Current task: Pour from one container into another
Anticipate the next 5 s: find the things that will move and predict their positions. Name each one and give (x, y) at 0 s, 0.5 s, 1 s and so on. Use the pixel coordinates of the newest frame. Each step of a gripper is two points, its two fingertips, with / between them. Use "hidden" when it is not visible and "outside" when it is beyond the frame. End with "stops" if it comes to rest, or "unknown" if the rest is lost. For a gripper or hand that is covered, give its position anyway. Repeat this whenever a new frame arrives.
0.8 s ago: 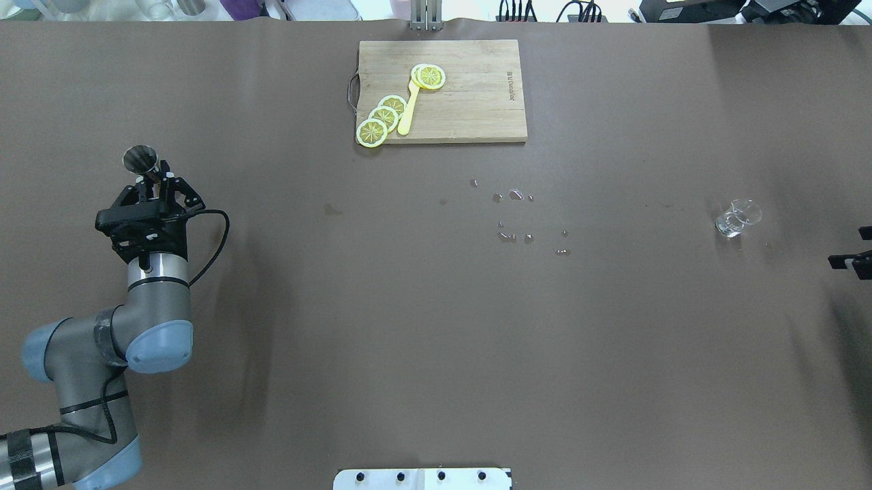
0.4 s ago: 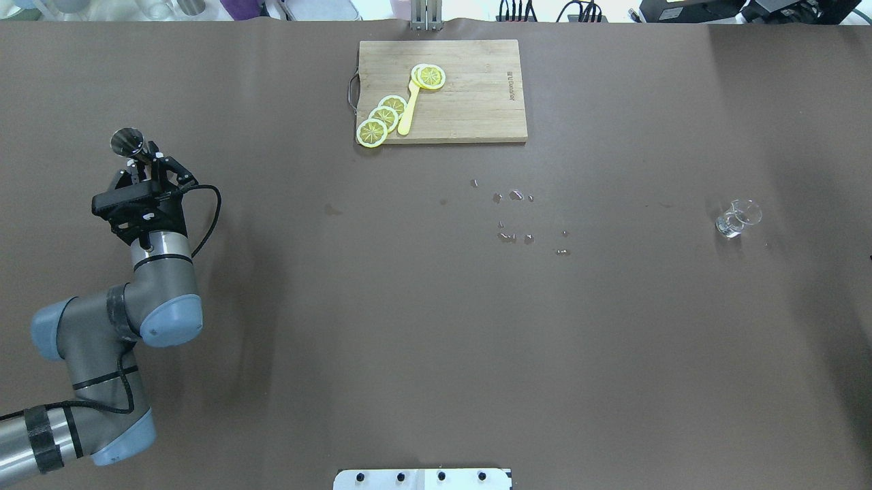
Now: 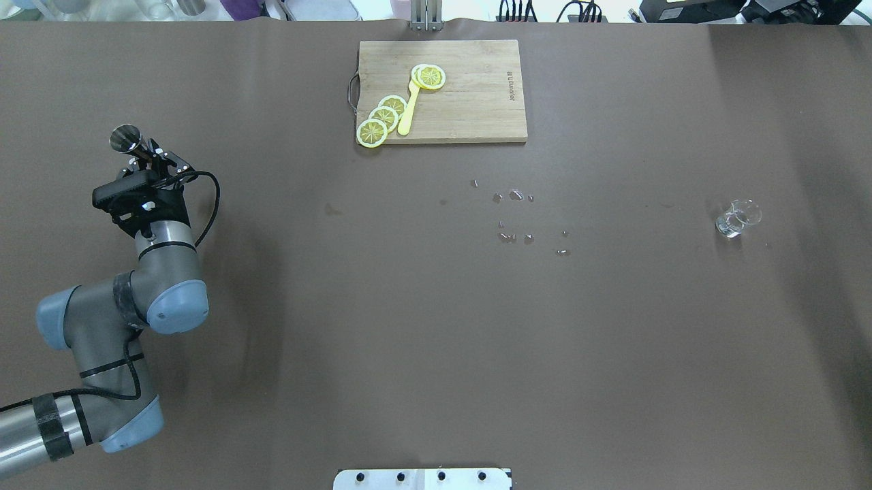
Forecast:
steel jigger: (142, 154) (145, 171) (151, 179) (158, 184) stops
robot's left gripper: (141, 147)/(153, 143) (145, 166)/(156, 161) (151, 176)/(162, 172) (150, 178)/(165, 171) (136, 188)/(180, 169) (126, 177)/(176, 157) (100, 167)/(153, 147) (91, 148)/(150, 132) (72, 98)/(142, 95) (115, 115)/(181, 129) (152, 135)/(206, 158)

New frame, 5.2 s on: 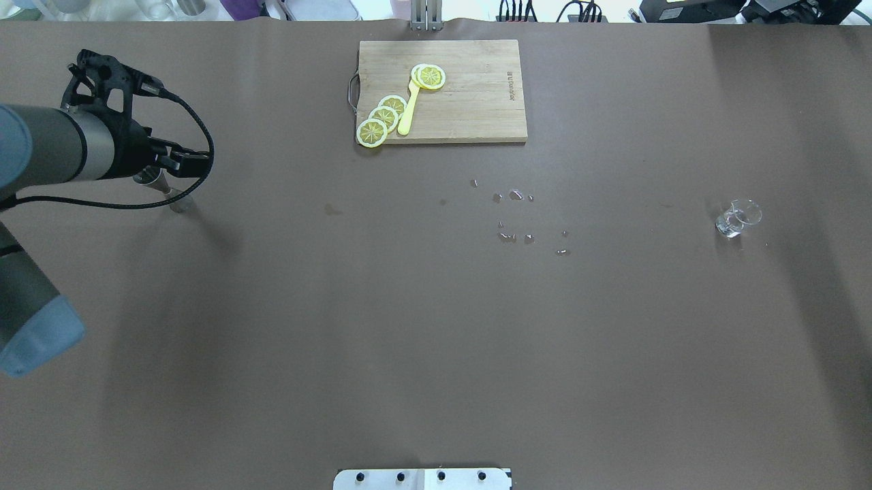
robot's left gripper: (144, 125)/(196, 149) (63, 82)/(109, 104) outside outside outside outside outside outside outside stops

